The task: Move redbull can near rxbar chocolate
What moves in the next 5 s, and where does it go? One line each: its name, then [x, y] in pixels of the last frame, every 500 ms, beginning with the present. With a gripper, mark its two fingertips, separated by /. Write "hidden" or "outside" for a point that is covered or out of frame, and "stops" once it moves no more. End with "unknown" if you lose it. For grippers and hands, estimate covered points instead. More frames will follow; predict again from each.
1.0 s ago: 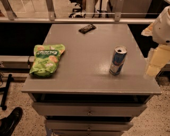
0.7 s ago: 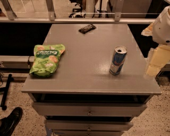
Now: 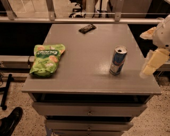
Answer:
blue and silver Red Bull can: [118, 61] [118, 61] [118, 61] [119, 57] [120, 54] [121, 49] [125, 42] [126, 35] [122, 28] [115, 24] [106, 22]
robot gripper with yellow fingers: [142, 76]/[141, 36] [130, 73]/[131, 39] [118, 71]/[120, 43] [116, 65]/[119, 43] [115, 59]/[119, 43] [115, 53]/[119, 41] [118, 46]/[122, 33] [120, 39]/[123, 27] [116, 32]/[121, 21] [109, 26]/[114, 17] [100, 23]/[105, 16]

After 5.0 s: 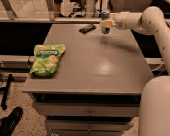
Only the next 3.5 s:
blue and silver Red Bull can: [106, 22] [98, 22] [95, 22] stops
robot gripper with yellow fingers: [100, 23]/[105, 16] [92, 22]/[97, 16] [89, 22]/[94, 16] [88, 22]/[94, 15] [87, 24]/[97, 15] [86, 27]/[99, 14] [89, 27]/[103, 12] [109, 26]/[123, 7]

